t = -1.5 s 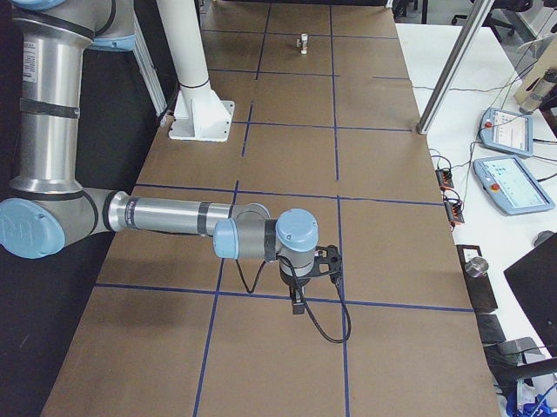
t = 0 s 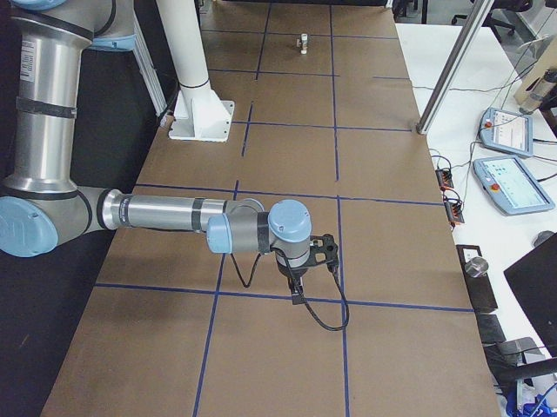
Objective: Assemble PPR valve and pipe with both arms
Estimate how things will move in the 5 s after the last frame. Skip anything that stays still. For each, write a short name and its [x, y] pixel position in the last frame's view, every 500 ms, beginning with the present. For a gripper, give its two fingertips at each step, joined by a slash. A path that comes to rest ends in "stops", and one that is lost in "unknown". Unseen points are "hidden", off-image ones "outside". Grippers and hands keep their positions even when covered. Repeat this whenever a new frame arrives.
white and brass PPR valve: [303, 43] [303, 43] [303, 43] [303, 43] [303, 43] [303, 43] [303, 43] [303, 46] [302, 55] [302, 64] [301, 77]
robot's left gripper: outside [311, 6]/[309, 13] [305, 18]/[304, 26] [302, 26]/[302, 34] [303, 31]/[302, 39] [304, 33]/[304, 42] [305, 35]/[304, 43] [305, 39]/[304, 42] [307, 37]/[306, 40] [310, 48]/[310, 52] [303, 76]/[304, 80]

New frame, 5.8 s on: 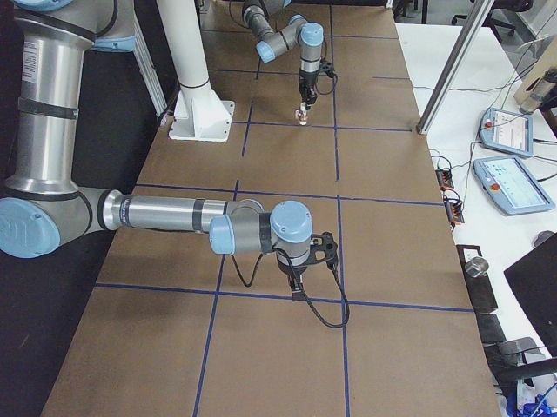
robot's left gripper: [304, 106]/[307, 111] [303, 108]/[306, 113] [300, 110]/[303, 115] [300, 111]/[303, 116] [299, 104]/[304, 114] [301, 81]/[303, 92] [314, 48]/[311, 58] [315, 7]/[310, 15] outside stops
robot's right gripper: [291, 263]/[296, 294] [291, 263]/[296, 293] [291, 263]/[296, 293] [291, 263]/[296, 293] [291, 263]/[296, 293] [292, 262]/[297, 292] [291, 259]/[297, 289] [293, 253]/[300, 282] [298, 240]/[304, 267] [299, 223]/[304, 248] [294, 222]/[299, 244]

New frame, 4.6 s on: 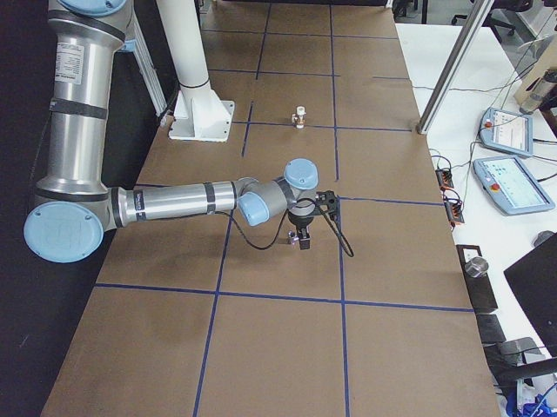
small metal pipe fitting: [293, 238] [293, 238] [293, 238] [294, 235] [298, 224] [302, 213] [316, 165] [311, 130] [305, 104] stops
robot's right gripper: [299, 223]/[303, 247] [293, 222]/[298, 244] [288, 226]/[294, 248] [289, 230]/[294, 245] [292, 231]/[294, 238] [299, 209]/[301, 215] [316, 162]/[319, 168] [310, 116]/[312, 121] [303, 95]/[304, 100] stops

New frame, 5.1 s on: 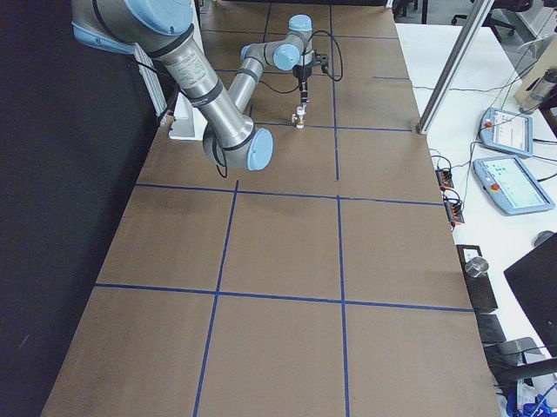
robot's right gripper: [303, 98]/[303, 103] [300, 100]/[301, 104] [299, 101]/[300, 105] [299, 102]/[300, 106] [299, 103]/[300, 108] [299, 104]/[300, 108] [299, 100]/[300, 110] [300, 96]/[302, 109] [318, 99]/[321, 114] [339, 141]/[348, 157] [331, 209]/[345, 230]

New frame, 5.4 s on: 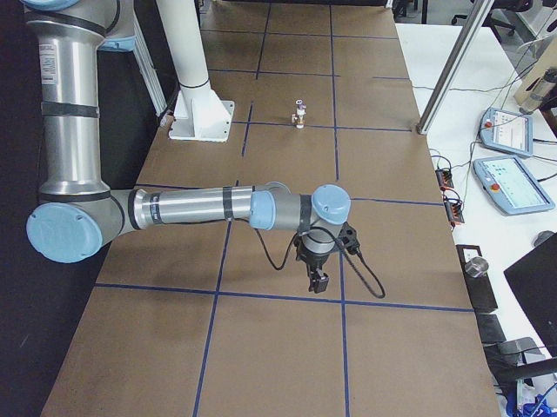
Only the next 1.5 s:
robot's right gripper: [301, 259]/[313, 286] [282, 276]/[291, 306] [279, 278]/[287, 308] [278, 278]/[287, 308]

